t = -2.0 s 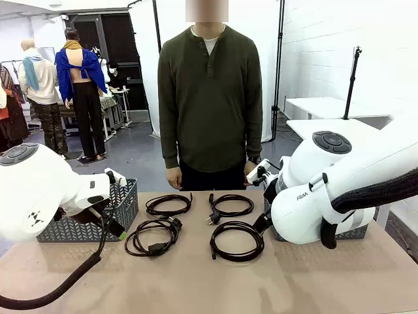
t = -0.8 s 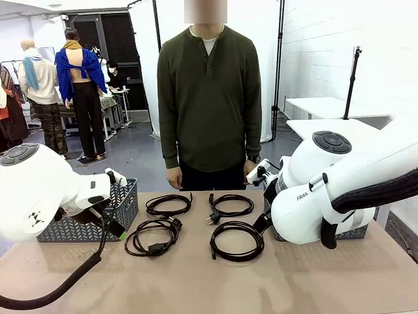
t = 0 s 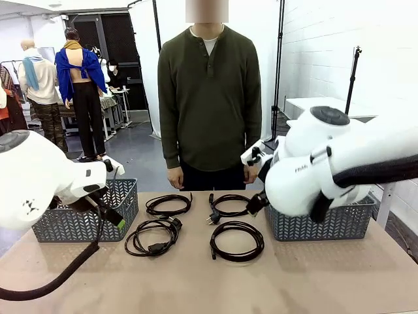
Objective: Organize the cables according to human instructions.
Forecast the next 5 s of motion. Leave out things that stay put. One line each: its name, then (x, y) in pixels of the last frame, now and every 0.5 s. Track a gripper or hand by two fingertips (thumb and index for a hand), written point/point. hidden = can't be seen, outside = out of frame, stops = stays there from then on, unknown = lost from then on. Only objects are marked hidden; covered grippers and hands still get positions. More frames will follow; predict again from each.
hand on the left: (181, 183)/(181, 189) (181, 183)/(181, 189) (180, 184)/(180, 189) (179, 184)/(180, 190) (179, 184)/(180, 190) (180, 184)/(180, 190) (180, 184)/(180, 190) (180, 184)/(180, 190) (182, 184)/(182, 189) (190, 183)/(191, 188) (194, 178)/(194, 183)
hand on the right: (246, 177)/(246, 183) (246, 177)/(246, 183) (246, 177)/(246, 183) (246, 178)/(245, 184) (246, 178)/(245, 184) (246, 178)/(246, 184) (246, 178)/(246, 184) (246, 178)/(246, 184) (266, 174)/(273, 178) (291, 168)/(305, 169) (292, 168)/(307, 172)
robot's left gripper: (121, 225)/(102, 212) (111, 209)/(98, 195) (97, 211)/(88, 198) (94, 210)/(85, 196) stops
robot's right gripper: (274, 200)/(252, 214) (272, 179)/(254, 193) (281, 175)/(268, 188) (287, 178)/(277, 191) stops

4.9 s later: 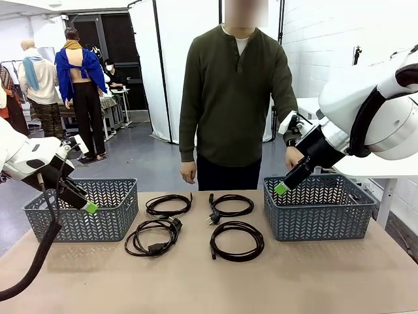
hand on the left: (193, 179)/(193, 183) (197, 175)/(196, 181) (191, 177)/(191, 182) (176, 179)/(176, 184) (172, 181)/(173, 185) (175, 182)/(176, 187) stops
robot's right gripper: (289, 179)/(278, 192) (289, 179)/(278, 192) (289, 179)/(278, 192) (289, 179)/(278, 192) (273, 180)/(259, 191) (253, 195)/(233, 206) (250, 198)/(230, 209) (248, 202)/(226, 211) (233, 211)/(207, 217) (233, 218)/(206, 222) (232, 219)/(205, 222)

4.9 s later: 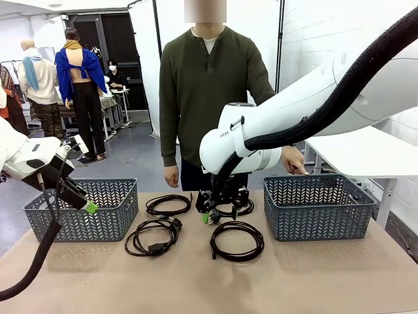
coiled black cable: (237, 241) (237, 241) (237, 241) (237, 241) (237, 241) (237, 241) (237, 241) (241, 241) (242, 241) (236, 231) (231, 212)
robot's right gripper: (233, 219)/(205, 222) (232, 219)/(205, 222) (232, 226)/(204, 228) (232, 235)/(204, 238) (233, 238)/(205, 239) (233, 241)/(205, 241) (231, 241)/(207, 241) (223, 244)/(213, 244) (219, 243)/(215, 243) (213, 236)/(209, 236) (209, 220)/(205, 221)

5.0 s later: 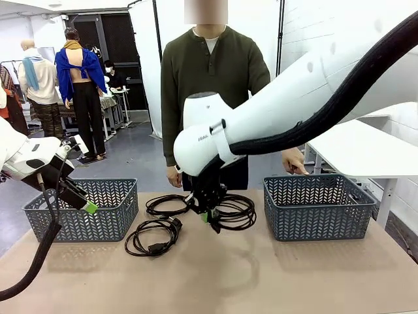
coiled black cable: (231, 212) (236, 196) (236, 190) (238, 187) (262, 175) (293, 165) (305, 167) (306, 169) (308, 171) (308, 174) (307, 187)
hand on the right: (292, 173)/(308, 174) (264, 175)/(272, 178) (253, 176)/(255, 181) (251, 176)/(251, 181) stops
robot's right gripper: (209, 220)/(205, 221) (226, 202)/(224, 204) (230, 202)/(228, 204) (229, 201)/(228, 204) (260, 181)/(259, 184) (297, 176)/(297, 178) (311, 179)/(312, 182) (311, 179)/(311, 181) (314, 183)/(315, 185) (315, 184)/(317, 186) (314, 192)/(315, 195)

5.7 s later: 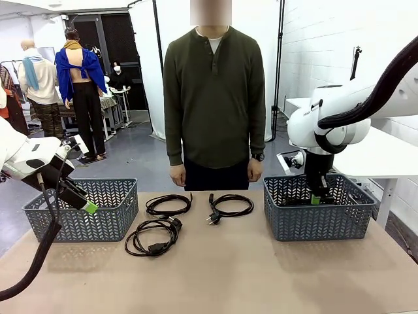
coiled black cable: (307, 206) (307, 211) (307, 215) stops
hand on the left: (183, 181)/(184, 186) (183, 181)/(183, 186) (182, 181)/(183, 186) (183, 181)/(184, 186) (183, 181)/(183, 186) (182, 181)/(183, 187) (182, 181)/(182, 187) (183, 181)/(183, 187) (184, 181)/(184, 187) (187, 181)/(188, 186) (195, 176)/(195, 182)
hand on the right: (250, 176)/(250, 181) (249, 176)/(250, 181) (249, 176)/(250, 181) (249, 176)/(250, 181) (249, 176)/(249, 181) (249, 177)/(249, 182) (248, 177)/(248, 182) (253, 176)/(254, 181) (260, 175)/(264, 180) (289, 168)/(302, 170) (293, 168)/(307, 172)
robot's right gripper: (313, 200)/(315, 203) (311, 193)/(317, 203) (309, 184)/(318, 200) (309, 184)/(318, 200) (309, 183)/(317, 199) (304, 177)/(305, 192) (293, 182)/(289, 198) (287, 195)/(281, 212) stops

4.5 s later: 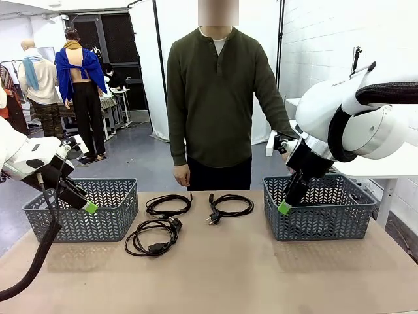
hand on the left: (187, 181)/(188, 186) (195, 176)/(195, 182) (198, 174)/(198, 180) (200, 173)/(199, 178) (195, 177)/(195, 183) (187, 181)/(187, 186) (185, 181)/(185, 186) stops
robot's right gripper: (287, 194)/(282, 211) (287, 194)/(282, 211) (287, 194)/(282, 211) (287, 194)/(282, 211) (280, 194)/(272, 211) (259, 189)/(240, 198) (242, 188)/(221, 194) (241, 186)/(219, 192) (241, 186)/(219, 192) (248, 188)/(227, 195) (236, 187)/(215, 193)

